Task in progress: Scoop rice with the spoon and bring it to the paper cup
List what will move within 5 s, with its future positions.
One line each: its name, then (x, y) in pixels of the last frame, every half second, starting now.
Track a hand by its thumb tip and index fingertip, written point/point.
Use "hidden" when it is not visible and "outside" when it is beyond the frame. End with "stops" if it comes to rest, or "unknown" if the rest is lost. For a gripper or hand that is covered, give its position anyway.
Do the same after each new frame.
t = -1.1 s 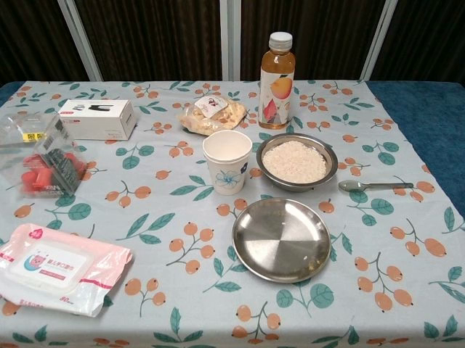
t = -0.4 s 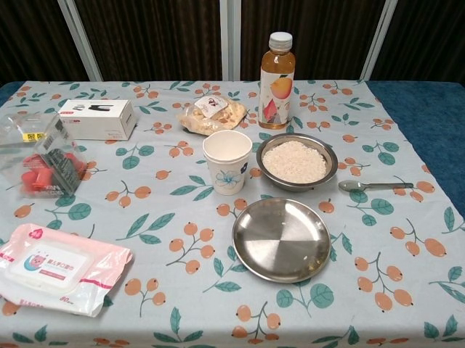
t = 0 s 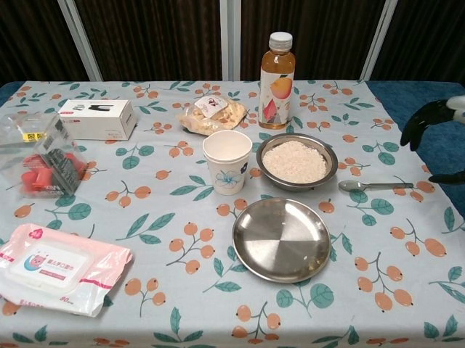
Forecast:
metal spoon: (375, 186) (375, 186) (375, 186) (375, 186) (380, 175) (385, 140) (340, 139) (317, 150) (317, 148) (322, 131) (299, 119)
right robot hand: (429, 179)/(413, 150) (385, 186)/(382, 169) (389, 193)/(390, 182) (386, 192)/(391, 184) (389, 181)/(395, 175) (398, 142)/(399, 137) (354, 135)/(345, 134) (330, 145)/(322, 146) (331, 145)/(323, 144) (336, 131)/(328, 128) (314, 117)/(305, 114)

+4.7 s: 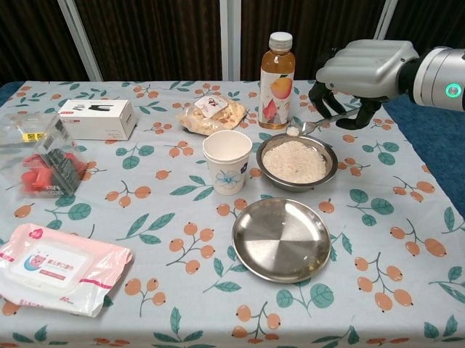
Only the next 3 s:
metal spoon: (323, 122) (283, 117) (248, 117) (231, 122) (233, 117) (242, 112) (261, 145)
right robot hand: (336, 123)/(329, 119) (298, 113)/(290, 111) (263, 107)/(253, 106) (244, 107)/(232, 107) (243, 104)/(231, 106) (257, 98)/(245, 99) (279, 139)/(269, 135)

